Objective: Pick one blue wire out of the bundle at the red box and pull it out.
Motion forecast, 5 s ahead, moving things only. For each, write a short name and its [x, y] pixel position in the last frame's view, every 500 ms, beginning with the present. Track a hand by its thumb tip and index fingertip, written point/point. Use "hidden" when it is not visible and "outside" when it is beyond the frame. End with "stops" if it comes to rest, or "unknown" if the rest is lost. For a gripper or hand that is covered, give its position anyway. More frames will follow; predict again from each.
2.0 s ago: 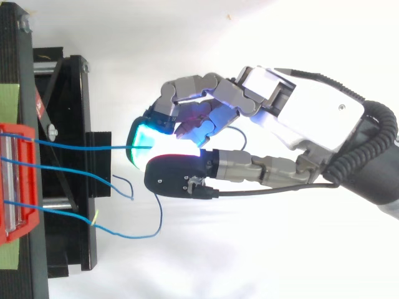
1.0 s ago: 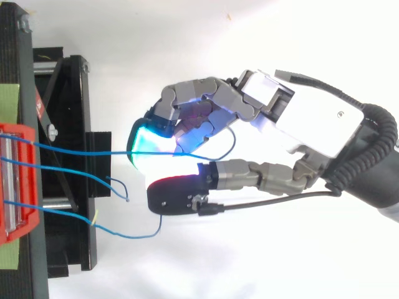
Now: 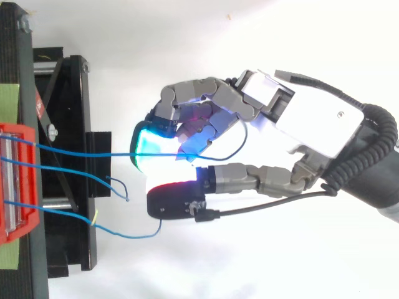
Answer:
blue wire: [125, 154] [125, 157] [127, 163] [130, 181] [124, 180] [118, 169] [115, 168] [117, 170] [119, 171] [120, 174] [121, 177]
robot hand: [149, 189]/[142, 170] [151, 167]/[145, 170] [148, 179]/[144, 171] [150, 194]/[143, 174] [150, 191]/[143, 174] [149, 207]/[144, 168] [142, 203]/[137, 174] [141, 201]/[135, 175] [139, 200]/[133, 177] [134, 207]/[127, 179] [129, 214]/[123, 181]

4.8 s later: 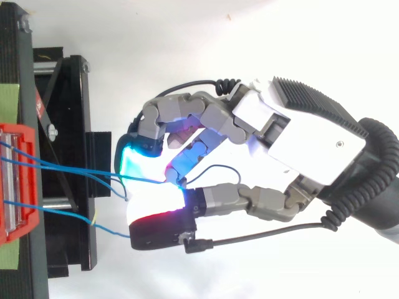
robot hand: [130, 216]/[123, 181] [129, 211]/[122, 181] [131, 208]/[124, 181] [139, 207]/[131, 181] [148, 207]/[138, 181] [158, 202]/[150, 178] [163, 199]/[155, 176] stops

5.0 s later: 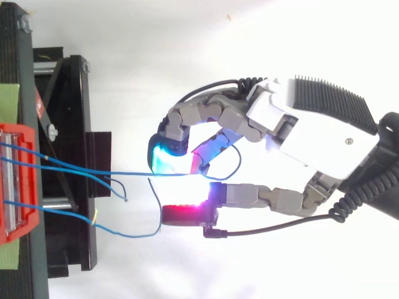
blue wire: [123, 174] [130, 185] [143, 179] [145, 160] [147, 149] [147, 148] [147, 147] [148, 150] [150, 152] [150, 155] [151, 158]
robot hand: [163, 199]/[155, 176] [161, 218]/[149, 197] [170, 222]/[152, 201] [175, 202]/[158, 179] [182, 178]/[163, 167] [179, 167]/[166, 163] [177, 163]/[169, 163] [178, 170]/[171, 168] [178, 176]/[173, 172] [178, 179]/[173, 175] [177, 182]/[173, 178]

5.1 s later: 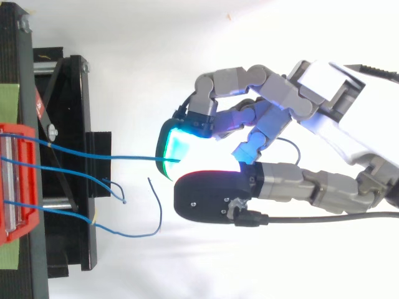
blue wire: [151, 158] [150, 159] [153, 161] [151, 167] [156, 164] [150, 160] [147, 168] [153, 173] [152, 184] [150, 186] [143, 183]
robot hand: [177, 183]/[173, 179] [178, 209]/[172, 180] [177, 189]/[176, 179] [179, 203]/[177, 186] [180, 189]/[176, 184] [185, 186]/[176, 182] [179, 192]/[175, 181] [180, 196]/[181, 181] [180, 209]/[181, 192] [181, 211]/[181, 194] [181, 207]/[176, 191]

